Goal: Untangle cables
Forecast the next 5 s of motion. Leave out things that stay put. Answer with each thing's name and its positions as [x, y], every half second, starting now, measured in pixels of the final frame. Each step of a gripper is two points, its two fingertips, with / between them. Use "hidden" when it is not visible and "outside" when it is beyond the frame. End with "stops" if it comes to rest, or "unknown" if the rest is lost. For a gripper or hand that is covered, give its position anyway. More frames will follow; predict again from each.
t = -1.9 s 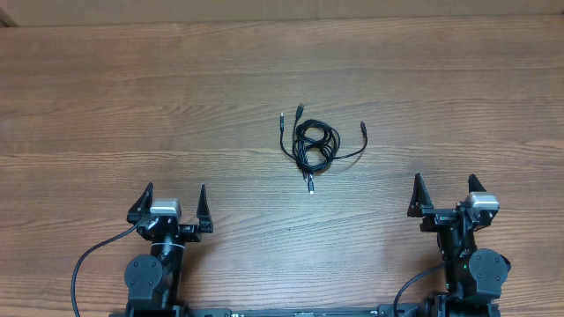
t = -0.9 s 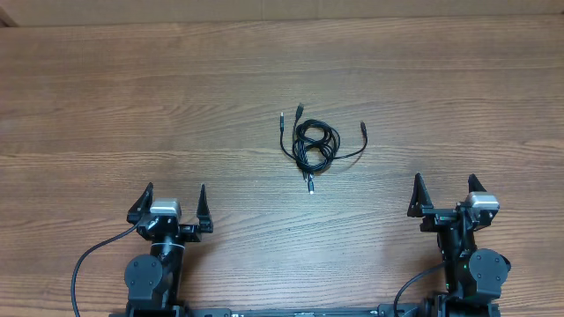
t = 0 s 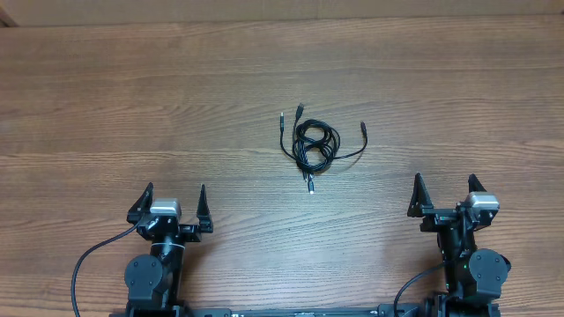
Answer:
robot's left gripper: [155, 185]/[202, 187] [155, 185]/[202, 187] [156, 185]/[204, 187] [171, 189]/[217, 197] [172, 165]/[219, 172] [215, 135]/[259, 151] [242, 123]/[283, 140] [253, 120]/[293, 136] [269, 113]/[309, 130] [297, 115]/[333, 135] [290, 112]/[327, 128]

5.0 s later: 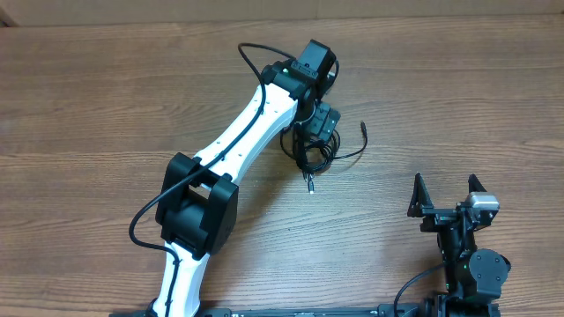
tangled black cables: [316, 146] [316, 146] [316, 146] [316, 147] [316, 149] [315, 156] [314, 162] [320, 139] [337, 123] [340, 107] [327, 92]
robot's left gripper: [290, 112]/[327, 128] [296, 93]/[329, 114] [304, 95]/[330, 125] [304, 108]/[325, 138] [308, 117]/[322, 138] [316, 132]/[317, 133] [305, 141]/[305, 141] [308, 106]/[308, 106] [312, 97]/[312, 97] [321, 101]/[321, 101] [287, 70]/[287, 70]

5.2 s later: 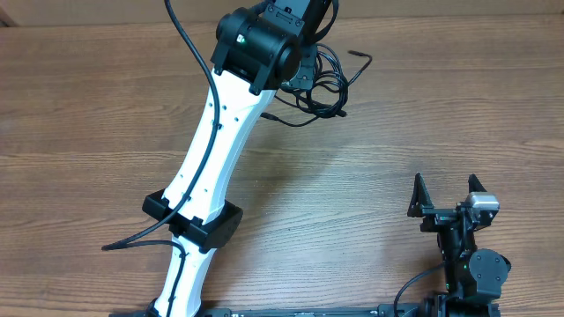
tangled black cables: [321, 86] [316, 78] [323, 85] [354, 121] [374, 156] [387, 178] [401, 195] [413, 198] [425, 196] [428, 199] [437, 207]
robot's left gripper: [286, 69]/[286, 69] [275, 60]/[275, 61] [284, 65]/[284, 65] [340, 99]/[340, 99] [353, 109]/[353, 110] [385, 133]/[385, 134] [398, 149]/[398, 149] [406, 154]/[407, 154] [415, 161]/[415, 162] [415, 163]/[415, 163] [421, 184]/[421, 184]
robot's right gripper: [421, 174]/[469, 175] [419, 172]/[462, 174] [437, 196]/[482, 196] [418, 206]/[460, 205] [414, 208]/[458, 201] [394, 232]/[433, 198] [389, 244]/[424, 205] [391, 241]/[429, 204] [405, 231]/[455, 212] [434, 216]/[490, 216] [459, 211]/[517, 227]

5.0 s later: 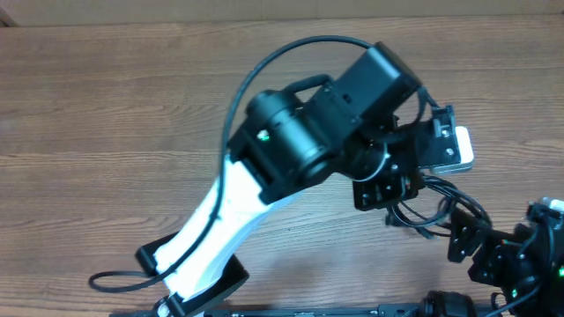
tangled black cables: [437, 207] [426, 189] [382, 145] [398, 230] [403, 248] [403, 210] [410, 126] [398, 95] [391, 95] [392, 99] [393, 103]
robot's left gripper: [421, 184]/[421, 184] [369, 139]/[369, 139] [355, 125]/[356, 125] [393, 177]/[394, 178] [414, 199]/[414, 199] [368, 125]/[403, 183] [339, 97]/[389, 116] [359, 80]/[392, 68] [347, 96]/[390, 71] [256, 107]/[302, 86] [222, 156]/[269, 141]
robot's right gripper: [459, 211]/[517, 227] [452, 211]/[506, 227] [419, 214]/[472, 201] [413, 207]/[466, 181] [427, 203]/[427, 202] [452, 183]/[452, 183] [436, 76]/[436, 76] [410, 55]/[410, 55] [412, 60]/[412, 60] [413, 63]/[414, 63] [410, 72]/[410, 72]

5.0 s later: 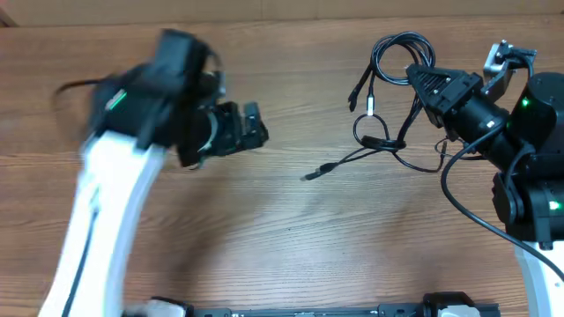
tangled black cables: [393, 103] [368, 104] [355, 106] [328, 113] [318, 118] [315, 123] [290, 122] [299, 137] [301, 150] [282, 148] [278, 143]
robot's left gripper: [222, 156]/[269, 141] [278, 98]/[315, 76] [309, 105]/[339, 66] [316, 104]/[332, 68] [299, 91]/[307, 72] [299, 80]/[300, 79] [279, 87]/[280, 87] [292, 107]/[292, 107] [292, 118]/[292, 118] [256, 123]/[256, 122] [267, 117]/[267, 117]
robot's right gripper: [410, 72]/[410, 72] [385, 69]/[385, 69] [370, 71]/[370, 71] [334, 78]/[334, 78] [330, 81]/[330, 81] [326, 88]/[326, 89] [321, 106]/[335, 108] [322, 123]/[336, 112] [327, 121]/[327, 121] [326, 136]/[326, 136] [333, 148]/[357, 132]

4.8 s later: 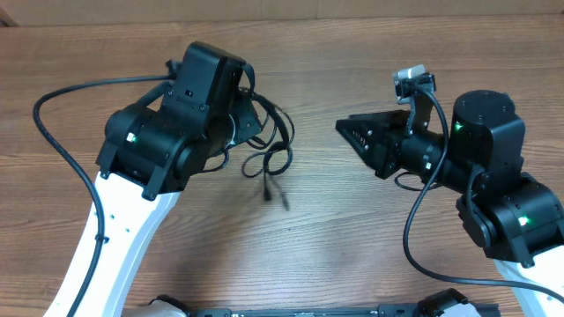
tangled black cables: [264, 139] [298, 148] [319, 157] [322, 160] [288, 141] [318, 159] [297, 152] [283, 145] [299, 148] [300, 168] [312, 160]
robot's left gripper: [241, 119]/[242, 119] [306, 119]/[306, 119] [295, 120]/[295, 120] [280, 127]/[281, 127] [275, 117]/[275, 117] [312, 132]/[312, 132] [266, 108]/[267, 108] [270, 114]/[270, 114] [286, 123]/[286, 123] [279, 139]/[280, 139] [220, 132]/[275, 141]
robot's right gripper: [340, 125]/[349, 121] [326, 158]/[345, 136] [329, 147]/[330, 147] [334, 129]/[334, 129] [342, 135]/[368, 130] [336, 142]/[347, 132] [322, 167]/[322, 167] [326, 150]/[365, 136] [327, 166]/[362, 140] [316, 150]/[316, 150] [325, 127]/[325, 127]

